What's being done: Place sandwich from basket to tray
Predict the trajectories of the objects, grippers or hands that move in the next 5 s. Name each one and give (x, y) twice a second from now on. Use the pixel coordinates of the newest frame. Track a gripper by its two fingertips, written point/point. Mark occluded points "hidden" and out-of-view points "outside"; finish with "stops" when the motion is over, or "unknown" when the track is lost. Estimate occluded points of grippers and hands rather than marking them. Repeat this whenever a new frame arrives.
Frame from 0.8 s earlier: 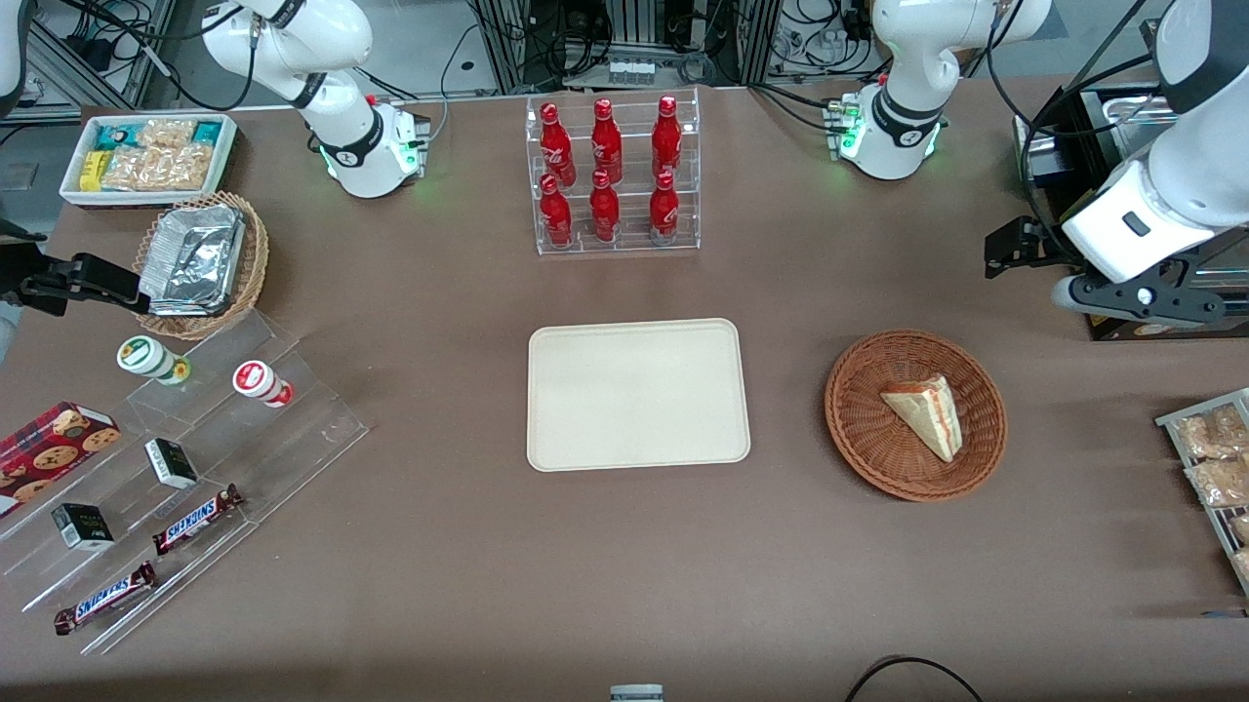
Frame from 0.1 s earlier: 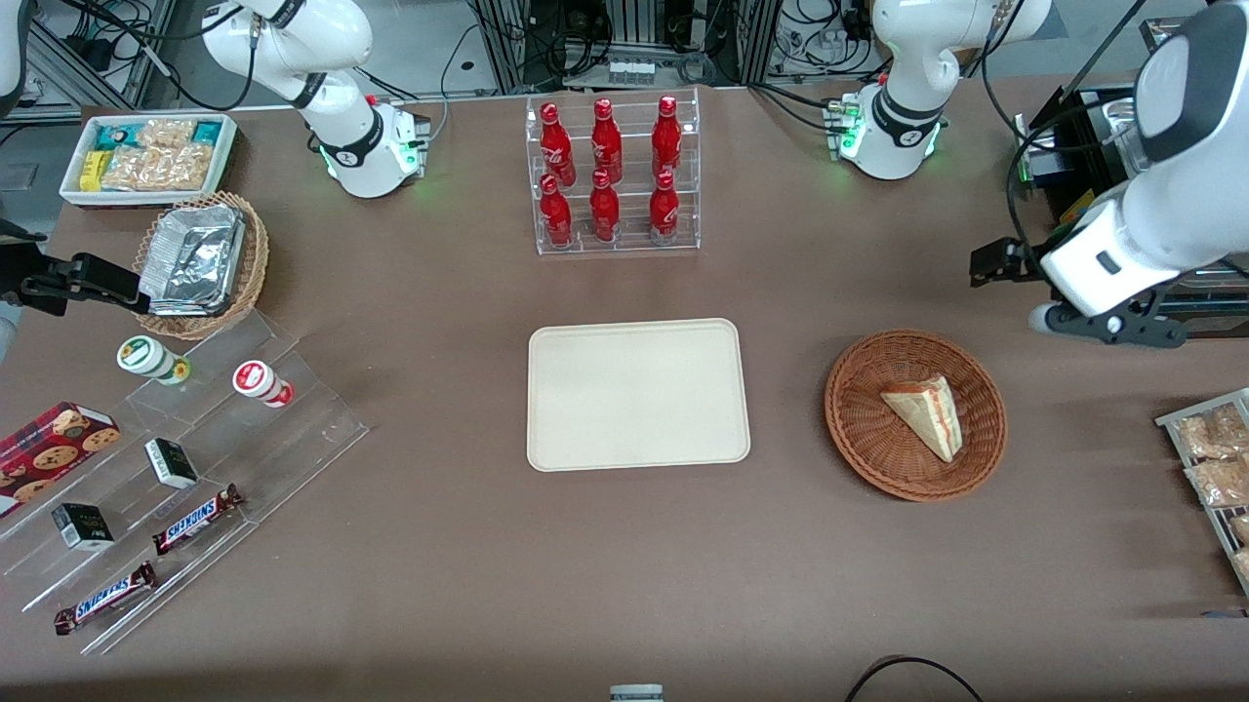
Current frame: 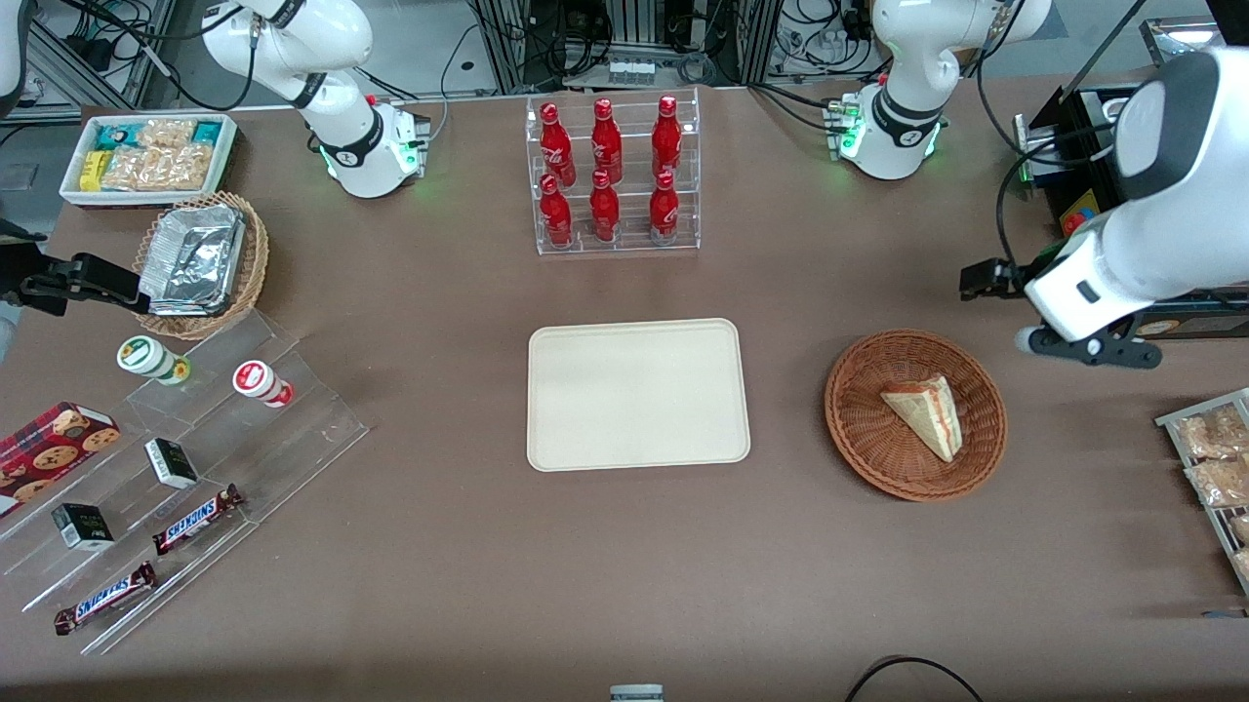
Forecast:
triangular sandwich: (929, 411) (929, 411) (929, 411) (929, 411) (929, 411) (929, 411) (932, 412) (934, 416) (853, 418) (766, 415) (670, 401)
gripper: (966, 293)/(1037, 303) (950, 336)/(1016, 342) (939, 375)/(998, 364) (939, 402)/(978, 366) (930, 403)/(966, 367) (918, 416)/(952, 381) (922, 412)/(945, 386) (943, 409)/(951, 399) (897, 404)/(905, 400) (764, 396)/(773, 394) (679, 382)/(687, 380)

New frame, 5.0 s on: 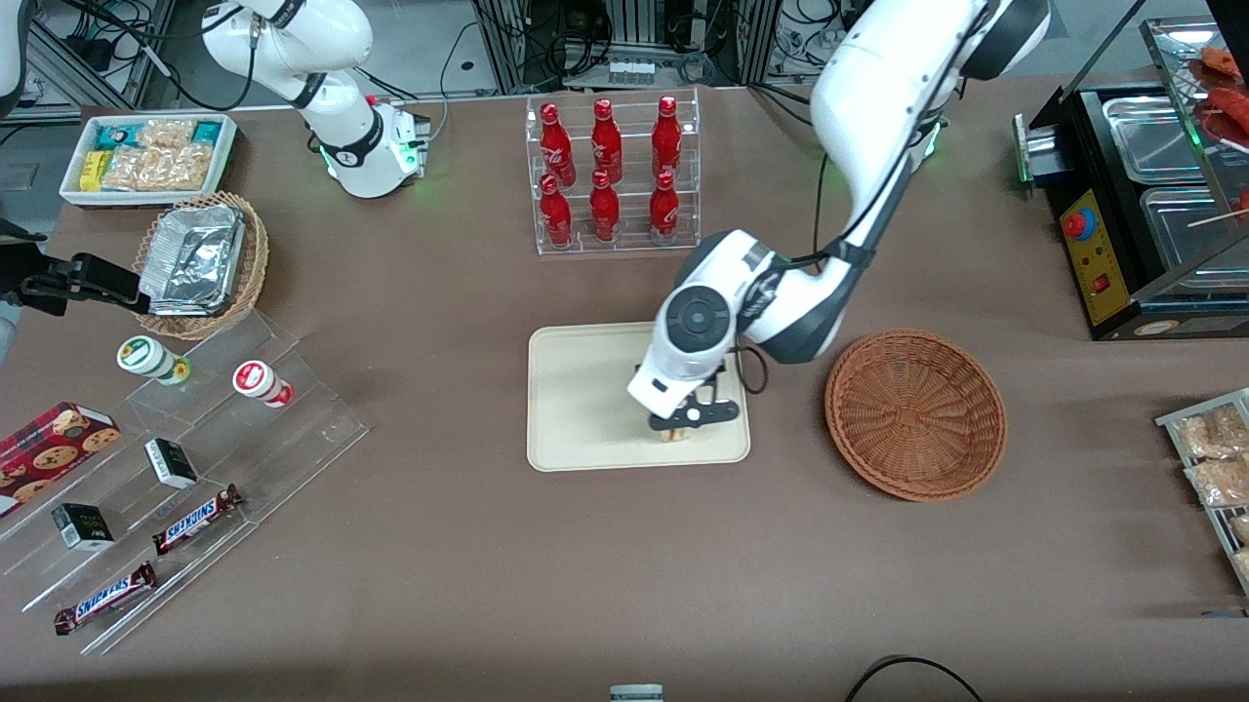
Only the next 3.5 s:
triangular sandwich: (665, 400) (647, 395) (635, 393) stops
gripper: (675, 381)/(683, 380) (631, 372)/(639, 370) (631, 376)/(639, 373) (610, 389)/(652, 375) (642, 380)/(703, 370) (792, 397)/(858, 387) (899, 360)/(969, 359) (974, 303)/(1048, 307)

